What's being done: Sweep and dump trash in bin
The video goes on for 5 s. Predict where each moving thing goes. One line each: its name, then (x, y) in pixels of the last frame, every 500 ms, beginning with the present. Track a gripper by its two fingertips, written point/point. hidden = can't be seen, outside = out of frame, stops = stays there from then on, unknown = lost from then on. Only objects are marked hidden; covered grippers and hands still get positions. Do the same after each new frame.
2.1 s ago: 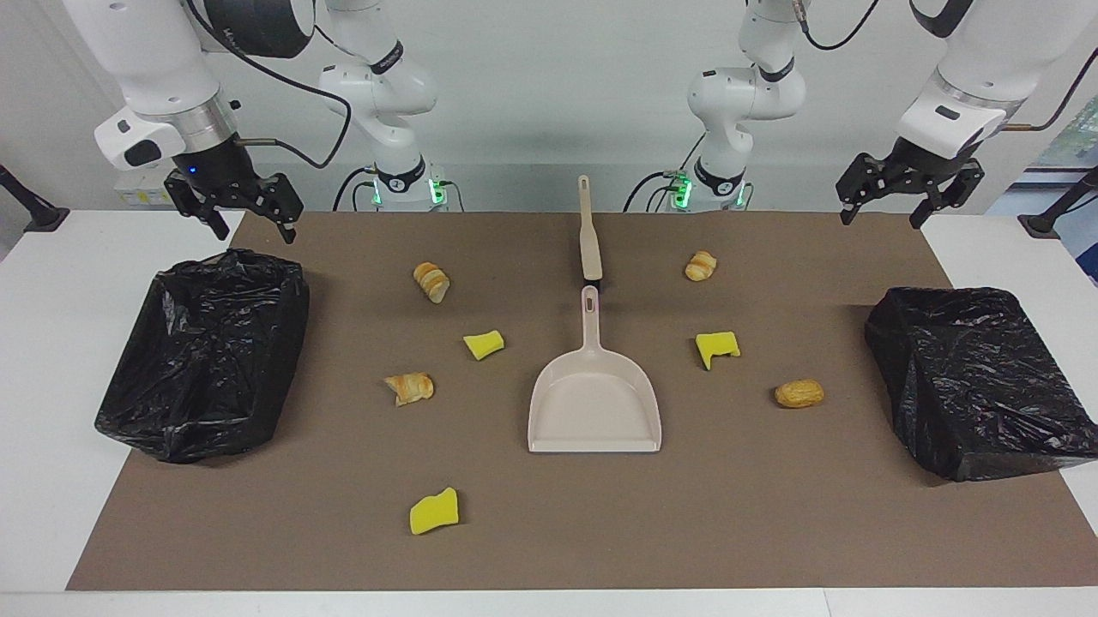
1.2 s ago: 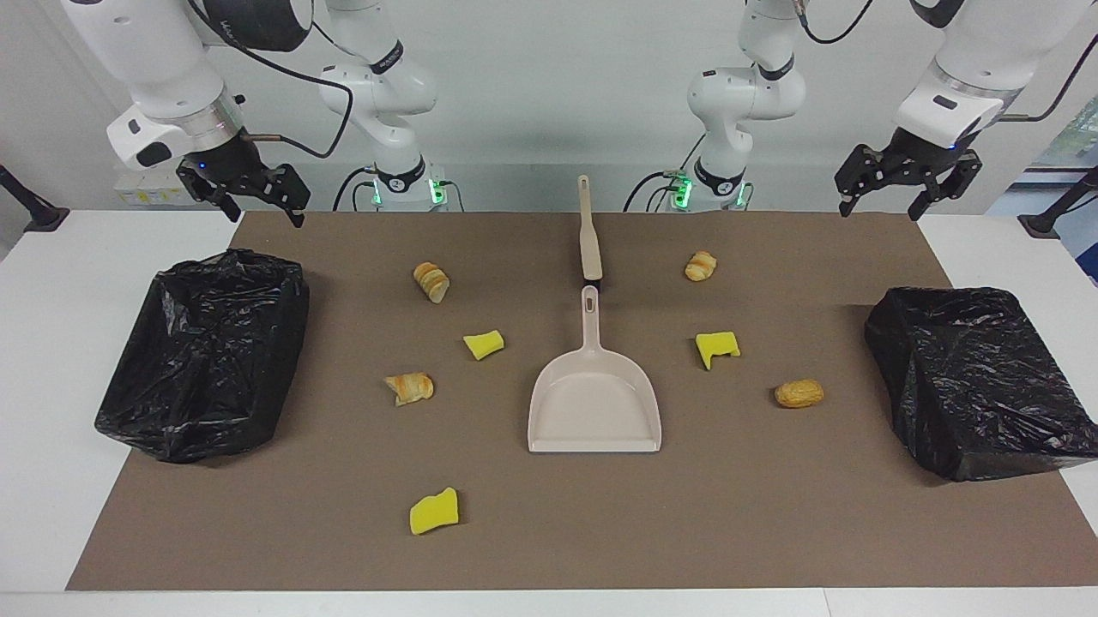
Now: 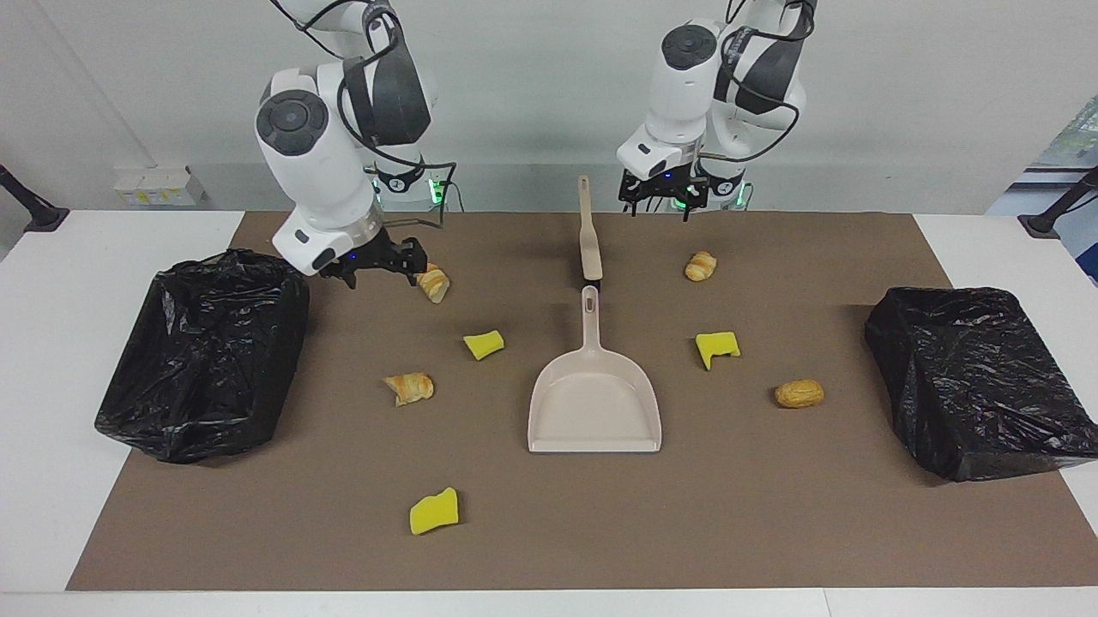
beige dustpan: (594, 394) (594, 394) (594, 394) (594, 394) (591, 397) (584, 405) (578, 408) (581, 377) (569, 338) (575, 324) (576, 325)
beige hand brush: (588, 235) (588, 235) (588, 235) hidden hidden (669, 229) (703, 233) (738, 271) (770, 307) (809, 316) (825, 337)
small croissant piece: (700, 266) (700, 266) (700, 266) (700, 266) (700, 266) (700, 266) (703, 269) (722, 293) (746, 337) stops
robot's left gripper: (616, 213)/(661, 216) (575, 206)/(614, 207) (570, 208)/(605, 210) (585, 213)/(596, 214) (629, 202)/(639, 205) (702, 191)/(710, 198) (735, 202)/(742, 211) (769, 247)/(777, 256) (799, 270)/(810, 278) (832, 277)/(846, 281) (841, 311)/(855, 312)
robot's right gripper: (384, 300)/(438, 298) (476, 315)/(525, 319) (538, 304)/(584, 312) (566, 317)/(610, 323) (579, 324)/(597, 325) (565, 335)/(581, 334) (536, 340)/(551, 334) (508, 348)/(516, 336) (494, 319)/(498, 306) (507, 312)/(509, 299) (506, 315)/(508, 302)

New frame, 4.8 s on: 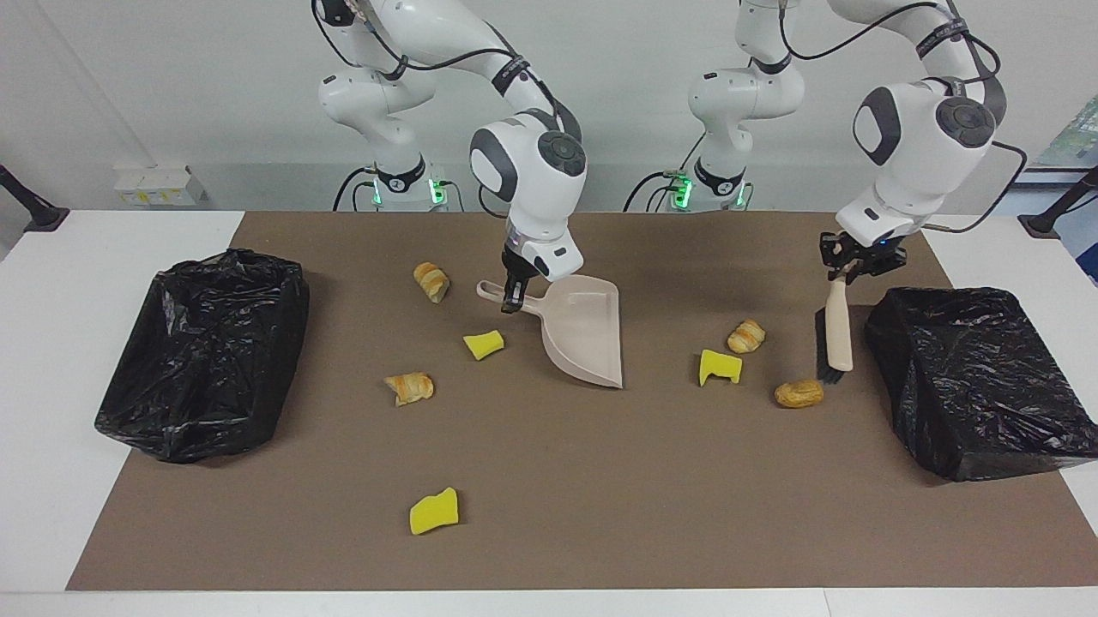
beige dustpan: (576, 324) (575, 325) (572, 326) (563, 327) (561, 327) (561, 327) (561, 327) (561, 327) (558, 327) (547, 327) (539, 325)
beige hand brush: (835, 327) (809, 352) (729, 341) (639, 316) (596, 294) (676, 325) (714, 346) (718, 362) (658, 358) (615, 327) (605, 302)
small croissant piece: (745, 336) (745, 336) (694, 329) (613, 314) (544, 327) (544, 327) (544, 327) (544, 327) (541, 328) (532, 330) (525, 328)
notched yellow sponge piece: (719, 367) (719, 367) (686, 360) (591, 351) (561, 350) (561, 350) (561, 350) (561, 350) (558, 350) (550, 352) (543, 351)
oval golden bread roll: (798, 392) (782, 392) (724, 397) (708, 398) (707, 398) (707, 398) (707, 398) (686, 390) (627, 364) (587, 339) (567, 324)
robot's left gripper: (858, 301)/(872, 303) (799, 308)/(812, 308) (710, 294)/(723, 293) (627, 273)/(639, 273) (581, 246)/(593, 247) (665, 277)/(678, 277) (764, 327)/(778, 329) (729, 336)/(741, 338) (648, 308)/(660, 312) (599, 271)/(610, 273) (604, 251)/(616, 252)
robot's right gripper: (506, 315)/(508, 302) (506, 315)/(508, 302) (504, 315)/(507, 303) (487, 320)/(490, 307) (487, 320)/(489, 307) (487, 320)/(489, 307) (487, 320)/(489, 307) (487, 320)/(489, 307) (484, 321)/(486, 308) (469, 330)/(470, 317) (461, 333)/(461, 319)

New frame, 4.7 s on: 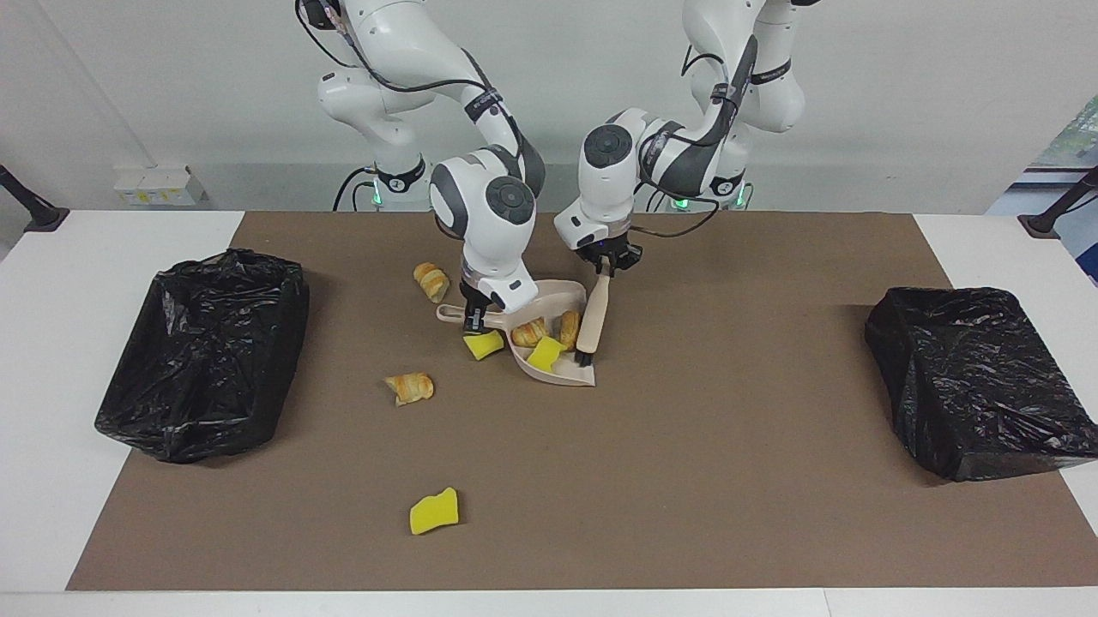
beige dustpan: (542, 327) (536, 322) (530, 317) (489, 316) (316, 319) (199, 311) (164, 301) (155, 274) (183, 274) (231, 291) (301, 314)
beige hand brush: (595, 314) (612, 292) (629, 270) (623, 251) (610, 239) (602, 235) stops
small croissant piece: (528, 331) (522, 327) (515, 322) (475, 319) (305, 319) (188, 308) (174, 312) (228, 332) (244, 320) hidden hidden
notched yellow sponge piece: (546, 353) (541, 349) (535, 345) (491, 342) (308, 348) (186, 337) (170, 342) (217, 372) stops
oval golden bread roll: (570, 327) (565, 321) (561, 316) (521, 312) (347, 318) (233, 316) (215, 323) (254, 339) (256, 338) hidden hidden
robot's left gripper: (597, 265)/(609, 266) (613, 236)/(625, 235) (613, 212)/(625, 212) (599, 203)/(610, 203) (597, 204)/(613, 203) (612, 221)/(655, 221) (703, 224)/(756, 229) (792, 191)/(854, 197) (816, 201)/(879, 207) (831, 198)/(894, 202) (831, 198)/(894, 202)
robot's right gripper: (469, 330)/(470, 317) (455, 332)/(456, 318) (413, 321)/(415, 306) (294, 328)/(299, 312) (168, 304)/(177, 289) (80, 281)/(92, 266) (46, 268)/(58, 252) (32, 233)/(44, 217) (85, 246)/(97, 231) (160, 259)/(175, 246) (276, 282)/(291, 271)

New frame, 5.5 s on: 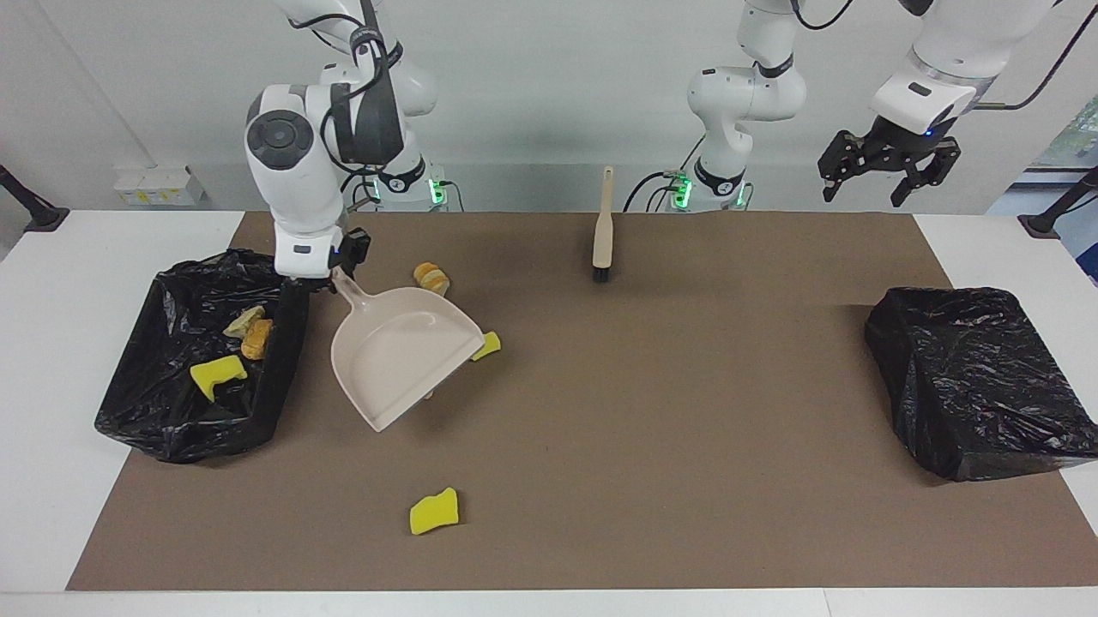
beige dustpan: (395, 346) (469, 365) (520, 377) (596, 384) (604, 387) stops
robot's left gripper: (831, 198)/(894, 202) (831, 198)/(894, 202) (830, 198)/(893, 202) (828, 198)/(891, 202) (828, 198)/(891, 202) (828, 198)/(891, 202) (814, 197)/(877, 203) (691, 250)/(747, 254) (597, 286)/(645, 295) (585, 310)/(629, 319) (593, 315)/(619, 322)
robot's right gripper: (385, 295)/(400, 286) (487, 302)/(503, 298) (569, 314)/(584, 314) (591, 318)/(610, 318) (597, 275)/(642, 274) (599, 220)/(640, 221) (586, 195)/(624, 197) (594, 194)/(618, 196) (593, 195)/(616, 197) (597, 196)/(607, 196) (570, 191)/(580, 192)

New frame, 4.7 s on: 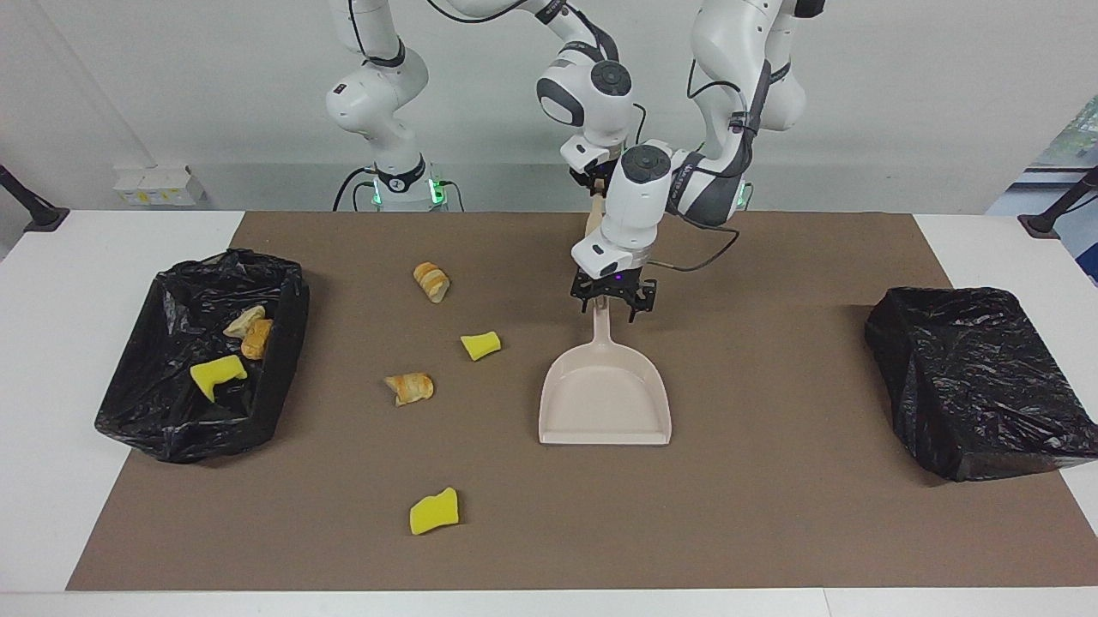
beige dustpan: (604, 387) (604, 389) (581, 384) (591, 367) (596, 346) (595, 332) stops
beige hand brush: (594, 228) (578, 230) (494, 258) (460, 276) (425, 284) (403, 272) (408, 263) (414, 255) (470, 302) (462, 319) (475, 320)
striped bread piece: (431, 281) (431, 281) (431, 281) (431, 281) (431, 281) (431, 281) (430, 278) (431, 277) (498, 314) (508, 322) (508, 321)
small yellow sponge piece: (480, 344) (480, 344) (480, 344) (480, 344) (480, 344) (480, 344) (480, 344) (480, 344) (491, 351) (499, 357) (505, 355)
robot's left gripper: (588, 313)/(625, 321) (593, 314)/(618, 321) (612, 317)/(626, 325) (655, 312)/(665, 323) (662, 304)/(668, 317) (660, 299)/(665, 312) stops
robot's right gripper: (589, 193)/(599, 194) (544, 196)/(554, 198) (477, 214)/(489, 213) (427, 238)/(440, 237) (403, 254)/(416, 254) (407, 223)/(418, 224) (425, 208)/(436, 211) (458, 227)/(469, 229) (487, 262)/(499, 264) (467, 265)/(479, 267) (465, 272)/(477, 272)

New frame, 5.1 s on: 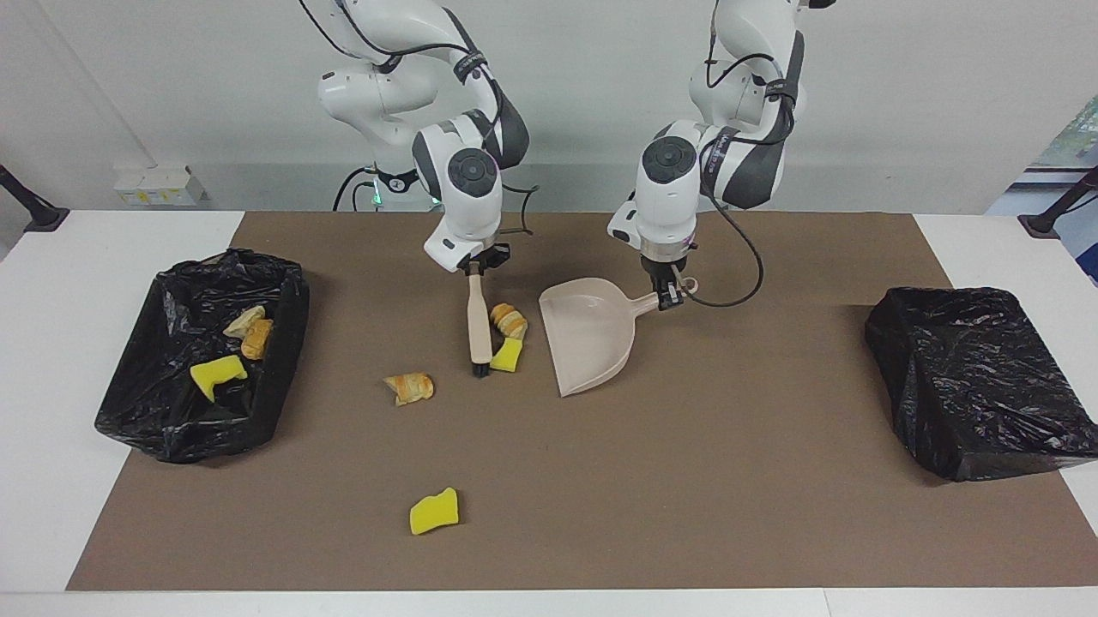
beige hand brush: (479, 320) (546, 305) (526, 320) (480, 354) (440, 417) (416, 462) (426, 464) (439, 441) (439, 398) (391, 375) (362, 374)
striped bread piece: (508, 320) (569, 309) (597, 317) (600, 333) stops
small yellow sponge piece: (506, 355) (579, 338) (568, 365) (546, 382) stops
wavy yellow sponge piece: (434, 511) (434, 511) (434, 511) (434, 511) (434, 511) (434, 511) (435, 510) (443, 496) (462, 456) (468, 428) (468, 428)
robot's right gripper: (471, 274)/(483, 273) (528, 261)/(539, 258) (519, 269)/(530, 265) (454, 306)/(467, 303) (380, 370)/(393, 366) (374, 423)/(387, 418) (382, 419)/(394, 413) (409, 387)/(421, 381) (408, 322)/(421, 315) (353, 333)/(367, 328) (361, 324)/(374, 323)

